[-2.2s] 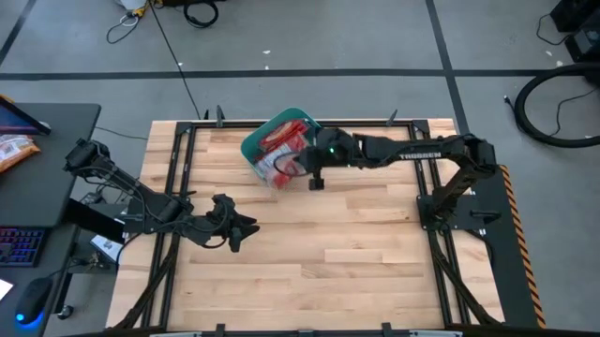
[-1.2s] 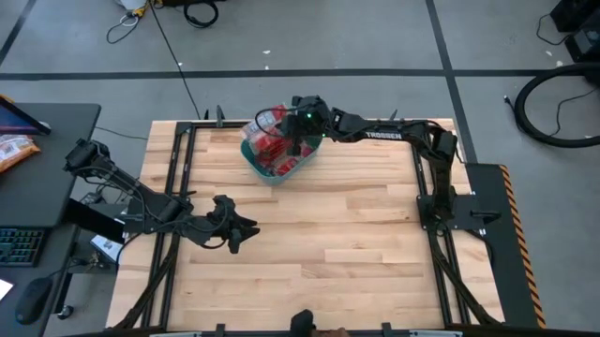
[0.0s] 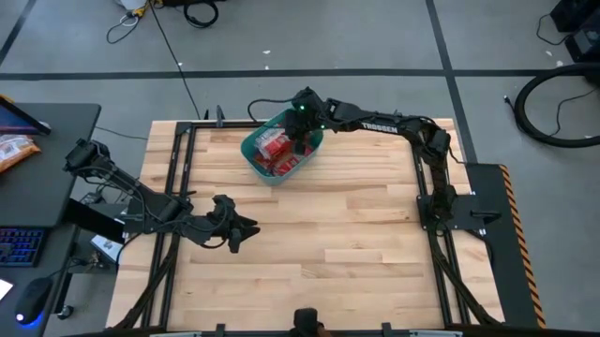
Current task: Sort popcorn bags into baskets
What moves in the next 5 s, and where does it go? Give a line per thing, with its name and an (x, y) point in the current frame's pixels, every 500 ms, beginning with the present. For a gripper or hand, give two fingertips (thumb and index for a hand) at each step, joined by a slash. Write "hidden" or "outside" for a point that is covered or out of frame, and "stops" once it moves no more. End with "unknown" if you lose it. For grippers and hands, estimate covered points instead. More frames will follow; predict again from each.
robot's left gripper: (257, 223)/(261, 229) (257, 219)/(261, 223) (256, 211)/(260, 213) (246, 198)/(250, 200) (233, 187)/(237, 188) (225, 176)/(229, 177) (215, 170)/(217, 171) (214, 173)/(215, 172) (206, 165)/(206, 165) (201, 159)/(201, 159) (195, 158)/(195, 158)
robot's right gripper: (283, 135)/(284, 128) (282, 163)/(283, 156) (294, 184)/(294, 177) (306, 199)/(306, 191) (316, 206)/(316, 199) (327, 201)/(328, 195) (338, 203)/(338, 199) (348, 199)/(348, 196) (348, 189)/(348, 188) (352, 162)/(352, 162) (363, 155)/(362, 155)

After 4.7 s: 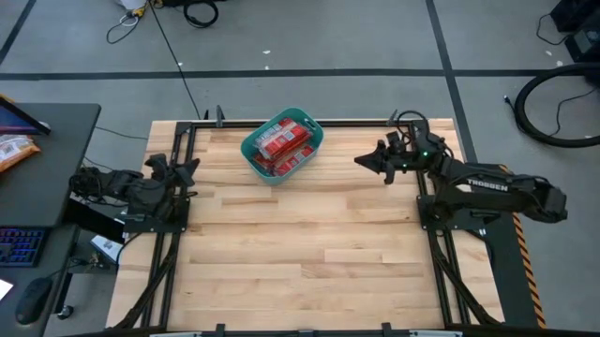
robot's left gripper: (200, 159)/(200, 159) (197, 158)/(197, 158) (222, 175)/(222, 176) (230, 178)/(230, 178) stops
robot's right gripper: (354, 159)/(354, 159) (364, 151)/(365, 151) (363, 155)/(363, 155) (362, 156)/(362, 155) (361, 165)/(361, 165) (362, 172)/(363, 172) (362, 175)/(362, 174) stops

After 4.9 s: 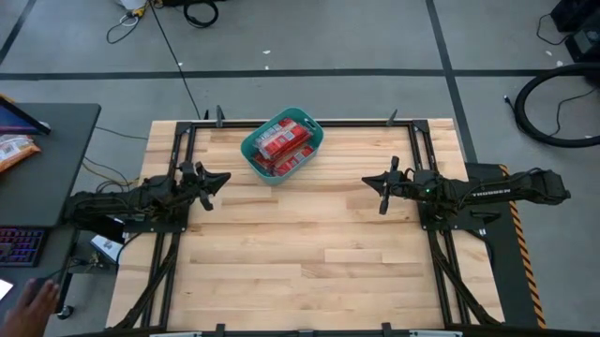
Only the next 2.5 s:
human hand: (8, 312)/(32, 280) (3, 307)/(19, 281) stops

